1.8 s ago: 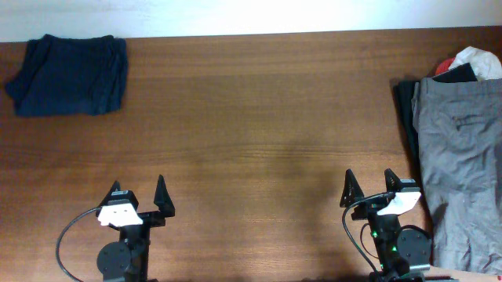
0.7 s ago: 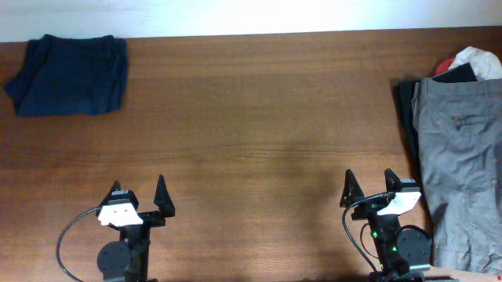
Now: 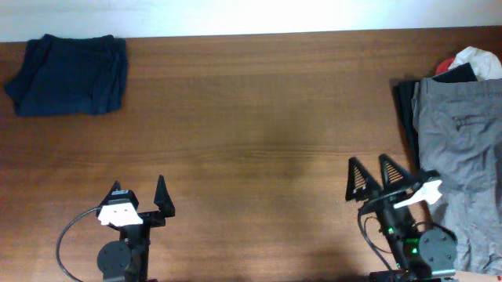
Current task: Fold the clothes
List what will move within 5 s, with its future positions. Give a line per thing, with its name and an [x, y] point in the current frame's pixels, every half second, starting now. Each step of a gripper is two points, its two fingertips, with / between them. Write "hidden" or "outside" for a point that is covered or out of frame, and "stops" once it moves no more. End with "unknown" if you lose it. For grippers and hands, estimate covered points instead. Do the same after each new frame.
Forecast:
gray shorts: [466, 174] [466, 174] [466, 174] [432, 139] [321, 148] [256, 163] [265, 153] [279, 140] [279, 140] [278, 140] [270, 142]
robot's left gripper: [117, 183]/[157, 177] [117, 183]/[157, 177] [117, 183]/[157, 177] [117, 183]/[157, 177] [117, 183]/[157, 177] [117, 183]/[157, 177] [117, 183]/[157, 177] [117, 183]/[157, 177] [132, 175]/[172, 178] [158, 156]/[189, 154] [180, 179]/[180, 179]
robot's right gripper: [351, 160]/[380, 156] [419, 64]/[460, 77] [416, 104]/[435, 107] [468, 80]/[469, 81] [200, 102]/[237, 86] [342, 121]/[382, 129] [345, 140]/[345, 140] [358, 74]/[384, 79] [356, 123]/[403, 133] [347, 144]/[391, 153] [346, 147]/[390, 156]

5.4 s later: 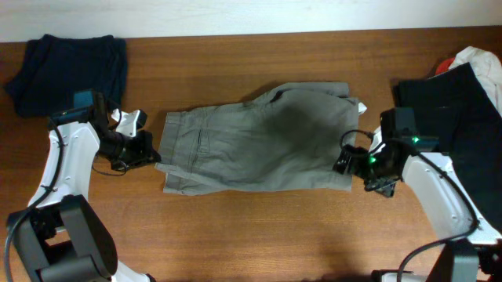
gray shorts: [264, 143] [263, 144] [257, 160] [219, 138] [197, 120] [199, 125] [199, 125] [199, 125] [200, 127] [202, 129] [208, 138]
robot's left gripper: [158, 158]/[158, 158] [158, 161]/[158, 161] [127, 153]/[127, 153] [73, 74]/[73, 74] [47, 109]/[85, 91] [101, 138]/[121, 128] [112, 134]/[112, 134] [112, 134]/[112, 134] [112, 135]/[112, 135] [94, 124]/[94, 124] [91, 112]/[91, 112]
robot's right gripper: [336, 169]/[368, 186] [341, 182]/[341, 182] [413, 135]/[414, 135] [406, 45]/[407, 45] [300, 53]/[338, 61] [290, 66]/[328, 70] [271, 74]/[291, 72] [266, 86]/[283, 83] [278, 82]/[278, 82] [292, 57]/[292, 57] [315, 60]/[316, 60]

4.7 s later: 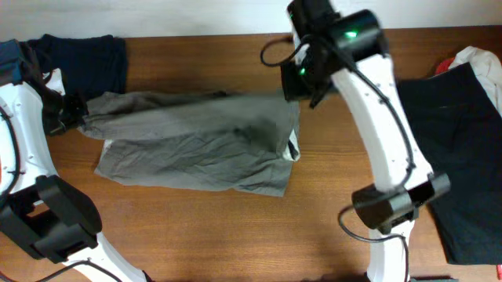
gray shorts: [202, 143] [212, 135] [222, 127] [210, 143] [204, 150] [206, 152] [206, 154] [206, 156] [198, 156] [182, 154] [182, 154]
robot's left gripper: [83, 122]/[83, 122] [96, 89]/[96, 89] [101, 81]/[101, 81] [99, 135]/[99, 135] [93, 164]/[94, 163] [127, 136]/[127, 136] [122, 183]/[122, 183] [144, 112]/[144, 112] [126, 130]/[126, 130] [93, 125]/[128, 112] [93, 126]/[128, 112]
robot's right gripper: [297, 91]/[297, 91] [326, 28]/[326, 28] [320, 25]/[320, 25] [309, 119]/[309, 119] [309, 167]/[311, 167] [275, 143]/[285, 141] [287, 186]/[287, 186] [273, 125]/[284, 126] [319, 140]/[320, 140] [263, 112]/[288, 118] [265, 112]/[266, 112]

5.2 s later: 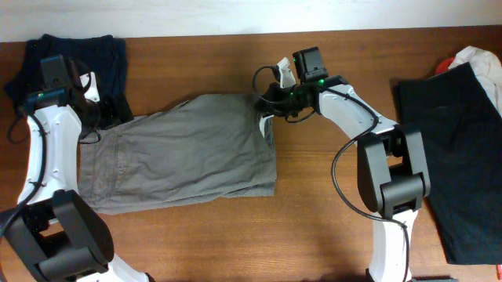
gray shorts: [182, 154] [182, 154] [183, 154] [183, 154] [184, 153] [190, 152] [212, 149] [227, 147] [226, 148] [225, 148] [197, 146]
robot's left gripper: [93, 126]/[128, 112] [93, 126]/[128, 112] [93, 126]/[129, 113] [93, 126]/[129, 113] [93, 126]/[128, 112] [94, 128]/[129, 114] [143, 122]/[143, 122] [162, 160]/[162, 160] [86, 151]/[115, 135] [130, 158]/[141, 149] [109, 121]/[110, 121]
robot's right gripper: [256, 106]/[257, 106] [274, 109]/[301, 119] [245, 111]/[274, 115] [255, 105]/[255, 105] [273, 107]/[291, 113] [273, 121]/[273, 121] [310, 115]/[310, 115] [321, 176]/[321, 176] [340, 141]/[371, 158] stops

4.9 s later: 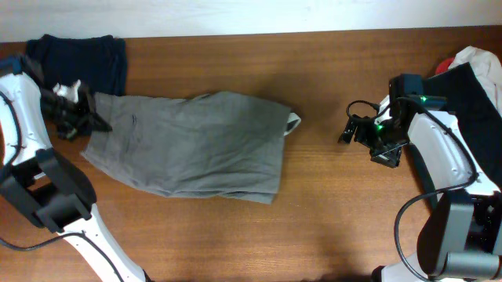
gray shorts: [192, 146] [229, 146] [226, 141] [236, 144] [246, 147] [253, 149] [253, 150] [255, 149] [255, 149] [255, 149] [251, 146]
robot's left gripper: [113, 133]/[113, 133] [205, 110]/[205, 110] [185, 103]/[185, 103] [242, 118]/[242, 118] [256, 133]/[270, 138] [278, 180]/[278, 180] [286, 114]/[286, 114] [259, 79]/[283, 86] [150, 116]/[182, 108] [159, 137]/[196, 135] [192, 150]/[221, 145]

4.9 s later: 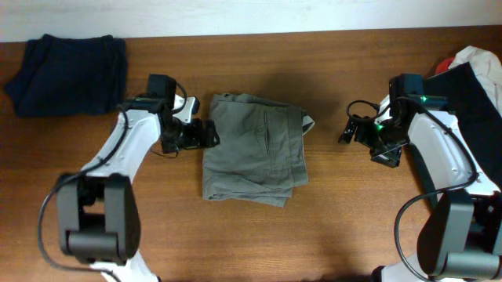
gray shorts: [255, 149] [233, 133] [155, 75] [106, 50] [97, 56] [94, 60] [89, 65] [88, 70] stops
robot's left gripper: [185, 143]/[216, 139] [208, 138]/[208, 138] [119, 51]/[119, 51] [66, 42]/[66, 42] [0, 65]/[24, 50] [41, 89]/[60, 79] [12, 32]/[32, 23] [3, 59]/[43, 41] [92, 142]/[131, 122] [113, 172]/[161, 169] [117, 177]/[161, 175]

